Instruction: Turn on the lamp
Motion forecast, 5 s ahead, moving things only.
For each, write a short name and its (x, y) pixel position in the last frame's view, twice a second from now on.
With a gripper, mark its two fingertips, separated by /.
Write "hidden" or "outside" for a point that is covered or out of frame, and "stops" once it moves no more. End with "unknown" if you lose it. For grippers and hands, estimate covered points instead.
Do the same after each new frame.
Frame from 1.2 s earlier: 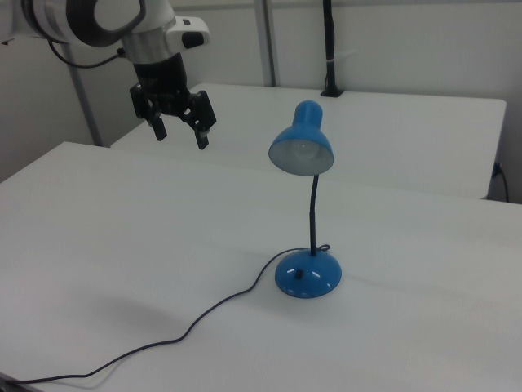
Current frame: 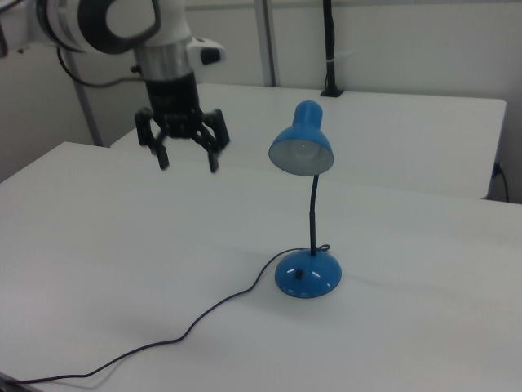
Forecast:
gripper: (215, 172)/(168, 170) (249, 241)/(203, 239) (266, 267)/(263, 267) (291, 271)/(291, 271) (303, 272)/(302, 272) (306, 272)/(305, 272) (306, 271)/(306, 271) (303, 270)/(303, 270) (274, 291)/(272, 291) (231, 218)/(229, 217) (193, 163)/(181, 160)

